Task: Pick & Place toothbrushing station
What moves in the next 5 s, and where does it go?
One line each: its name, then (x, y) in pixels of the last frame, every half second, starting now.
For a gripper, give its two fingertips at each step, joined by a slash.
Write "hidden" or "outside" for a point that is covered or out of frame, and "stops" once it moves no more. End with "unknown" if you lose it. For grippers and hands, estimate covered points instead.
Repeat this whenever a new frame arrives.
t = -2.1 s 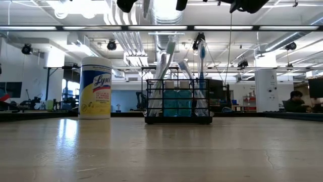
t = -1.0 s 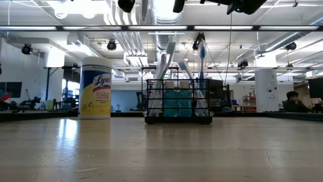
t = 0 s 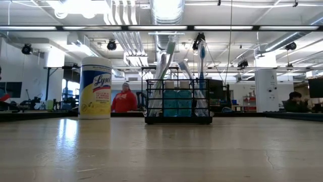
wrapped green toothbrush: hidden hidden hidden (48, 10) (57, 19) (61, 22) (77, 16) (104, 9) (138, 15) (151, 28) (156, 50)
robot's left gripper: outside outside outside outside (65, 17)/(63, 15) (63, 23)/(61, 22) outside outside (142, 5)/(142, 4) (154, 28)/(154, 28) (159, 51)/(159, 51)
robot's right gripper: outside outside outside (250, 16)/(250, 16) (250, 17)/(249, 17) stops

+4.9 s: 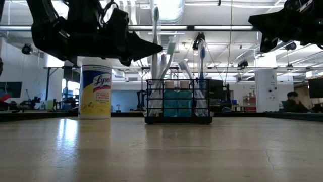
wrapped green toothbrush: (155, 47) (158, 64) (158, 65) (158, 70) (158, 73) (158, 76) stops
robot's left gripper: (158, 47)/(158, 46) (160, 65)/(160, 65) (160, 65)/(161, 64) (158, 55)/(160, 52) (158, 53)/(158, 53) (157, 61)/(157, 61) (155, 51)/(155, 48) (124, 18)/(119, 11) (85, 19)/(85, 19) (78, 37)/(78, 37) (78, 41)/(77, 41)
robot's right gripper: (249, 19)/(249, 19) (248, 21)/(248, 21) (248, 21)/(248, 21) (248, 21)/(248, 21) (248, 21)/(248, 21) (248, 21)/(248, 21) (248, 21)/(248, 21) (248, 21)/(248, 21) (248, 21)/(248, 21) (248, 21)/(248, 21) outside

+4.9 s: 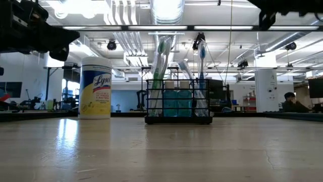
robot's left gripper: (78, 40)/(77, 40) (76, 47)/(76, 47) (75, 47)/(75, 47) (75, 47)/(75, 47) (75, 48)/(75, 47) (75, 47)/(74, 47) (74, 48)/(73, 47) (72, 47)/(72, 47) stops
robot's right gripper: outside outside (293, 8)/(293, 9) (312, 35)/(312, 35) outside outside outside outside outside outside outside

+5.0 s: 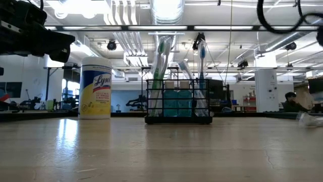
wrapped blue toothbrush: (318, 97) (293, 25) (208, 35) (178, 35) (162, 24) (148, 14) (144, 6) (152, 4) (155, 3) (155, 1) (150, 1)
robot's left gripper: (72, 45)/(71, 44) (73, 42)/(72, 42) (73, 41)/(72, 41) (73, 41)/(72, 41) (70, 23)/(69, 23) (93, 12)/(91, 7) (126, 7)/outside (118, 1)/outside (111, 1)/outside outside outside
robot's right gripper: outside outside (230, 42)/(229, 42) (193, 39)/(193, 39) (176, 30)/(176, 30) (161, 17)/(161, 17) (154, 7)/(154, 7) (156, 3)/(156, 2) outside outside outside

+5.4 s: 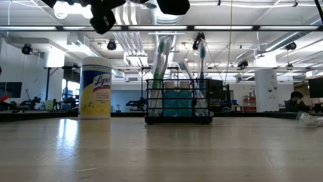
wrapped blue toothbrush: (141, 2) (130, 3) (131, 6) (130, 9) (117, 9) (105, 8) (93, 11) (86, 14) (83, 13) (85, 10) (90, 6)
robot's left gripper: (122, 0)/outside (129, 8)/outside (133, 9)/(133, 6) (130, 5)/(129, 4) outside outside (92, 11)/(91, 10) (87, 18)/(86, 17) (84, 13)/(83, 12) (80, 10)/(79, 9) (86, 4)/(85, 2)
robot's right gripper: (143, 0)/outside (141, 6)/(141, 5) (139, 2)/(139, 2) outside outside outside outside outside/(199, 0) (216, 2)/(214, 6) (227, 13)/(225, 17) (224, 2)/(222, 6)

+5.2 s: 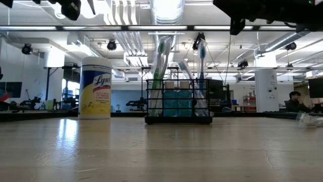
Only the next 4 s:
wrapped blue toothbrush: (91, 5) (125, 1) (153, 3) (166, 5) (167, 6) (167, 6) (166, 7) hidden (197, 2)
robot's left gripper: outside outside outside outside outside outside outside outside (77, 4)/(77, 4)
robot's right gripper: outside/(213, 1) outside outside outside outside outside outside outside outside

